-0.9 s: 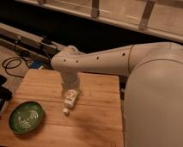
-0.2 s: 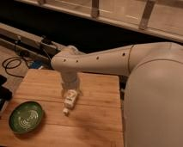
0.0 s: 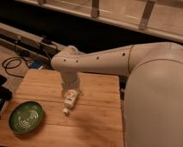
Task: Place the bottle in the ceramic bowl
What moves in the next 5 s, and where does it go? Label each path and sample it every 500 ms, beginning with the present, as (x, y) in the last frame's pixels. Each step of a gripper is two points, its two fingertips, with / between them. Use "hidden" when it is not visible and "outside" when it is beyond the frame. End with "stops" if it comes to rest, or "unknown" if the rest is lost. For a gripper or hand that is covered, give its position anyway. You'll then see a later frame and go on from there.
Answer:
robot's right gripper: (64, 96)/(82, 94) (64, 96)/(82, 94) (64, 96)/(82, 94) (68, 94)/(85, 94) (71, 91)/(88, 93) (71, 92)/(87, 93) (70, 92)/(87, 93) (65, 91)/(81, 91) (57, 90)/(73, 88) (61, 91)/(76, 89) (63, 93)/(78, 91)

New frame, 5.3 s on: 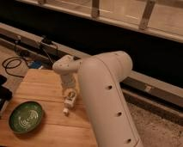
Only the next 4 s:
small white bottle: (70, 102) (71, 102) (69, 99) (59, 96) (43, 102) (27, 113) (23, 116) (24, 115) (26, 113)
robot's right gripper: (64, 95)/(78, 93) (69, 96)/(77, 96) (72, 94)/(73, 94) (62, 87)/(63, 87) (44, 95)/(45, 94) (27, 105)/(28, 105) (19, 110)/(25, 108) (11, 114)/(31, 105) (9, 114)/(34, 103)

